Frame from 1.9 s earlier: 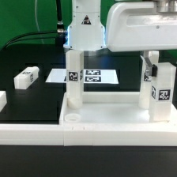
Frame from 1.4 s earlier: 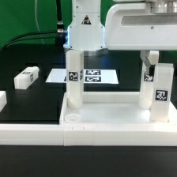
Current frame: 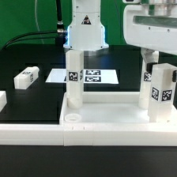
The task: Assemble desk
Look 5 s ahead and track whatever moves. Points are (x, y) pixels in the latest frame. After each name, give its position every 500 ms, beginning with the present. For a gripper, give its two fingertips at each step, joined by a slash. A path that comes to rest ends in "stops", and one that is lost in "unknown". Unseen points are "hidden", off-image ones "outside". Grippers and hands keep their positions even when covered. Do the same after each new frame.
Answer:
gripper: (155, 73)/(175, 79) (149, 74)/outside (150, 77)/outside (149, 78)/outside (158, 78)/(173, 77) (155, 78)/(173, 78) (156, 76)/(170, 79) (151, 74)/outside (148, 76)/outside (146, 78)/outside (147, 79)/outside

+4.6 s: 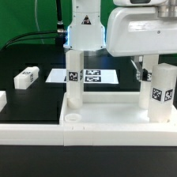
white desk top: (118, 112) (118, 112) (118, 112) (116, 111) (107, 107) (103, 107) (109, 108) stops
white desk leg: (162, 93) (162, 93) (162, 93) (161, 93) (151, 93) (142, 92) (152, 88) stops
white desk leg: (75, 79) (75, 79) (75, 79) (75, 78) (77, 73) (77, 72) (69, 75) stops
white desk leg: (149, 79) (149, 79) (149, 79) (149, 79) (148, 79) (146, 78) (140, 76) stops
gripper: (146, 79)/outside (148, 80)/outside (156, 79)/(170, 77) (155, 78)/(171, 78) (144, 76)/(161, 78) (131, 75)/(151, 80) (128, 46)/(165, 49) (99, 33)/(134, 34) (96, 34)/(132, 36) (31, 51)/(64, 54) (18, 58)/(50, 61)

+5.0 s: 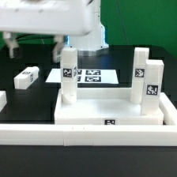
gripper: (18, 58)/(50, 61) (8, 65)/(37, 70) outside/(10, 70) outside/(16, 72) (3, 73)/(24, 74) (3, 74)/(25, 75) (6, 74)/(28, 75) (7, 76)/(30, 78) (14, 78)/(36, 79) (16, 75)/(37, 77) (15, 78)/(33, 80)

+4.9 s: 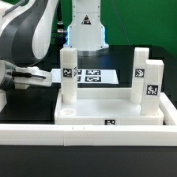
white desk leg: (26, 78) (27, 76) (26, 70) (24, 68) (20, 64) (17, 66) (20, 66) (18, 71) (38, 69) (59, 67) (60, 70)
gripper: (14, 78)/(35, 80) (19, 79)/(29, 80) (18, 68)/(28, 69) (16, 69)/(26, 69) (10, 64)/(22, 64) (9, 61)/(22, 61) (12, 58)/(26, 58) (14, 59)/(29, 59) (24, 58)/(40, 58) (49, 54)/(65, 54) (48, 55)/(63, 56)

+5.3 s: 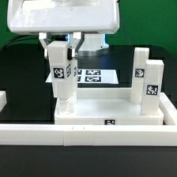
white desk leg: (152, 88) (152, 88) (151, 88) (150, 89) stops
white desk leg: (61, 72) (62, 75) (63, 82) (63, 85) stops
gripper: (53, 58)/(68, 58) (56, 62)/(71, 62) (55, 67)/(71, 68) (56, 71)/(71, 72) (55, 70)/(73, 72) (47, 68)/(80, 71) (45, 51)/(80, 51) (46, 54)/(80, 54) (42, 59)/(75, 58) (42, 64)/(74, 66) (49, 65)/(68, 66)

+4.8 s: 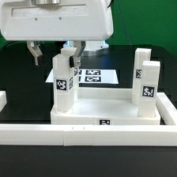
white desk top: (106, 108) (106, 108) (107, 108) (113, 107) (115, 107) stops
white desk leg: (149, 89) (149, 89) (150, 88) (157, 87) (158, 87) stops
white desk leg: (70, 74) (70, 74) (70, 75) (73, 75) stops
white desk leg: (141, 77) (141, 77) (141, 76) (144, 76) stops
white desk leg: (63, 85) (62, 84) (63, 84) (69, 84) (71, 85) (73, 86) stops
gripper: (42, 64)/(74, 66) (51, 65)/(66, 66) (53, 65)/(65, 66) (59, 65)/(62, 68) (65, 65)/(63, 68) (66, 64)/(70, 71) (61, 65)/(79, 70) (61, 68)/(94, 71) (61, 70)/(90, 70) (67, 70)/(83, 70) (67, 70)/(81, 71)

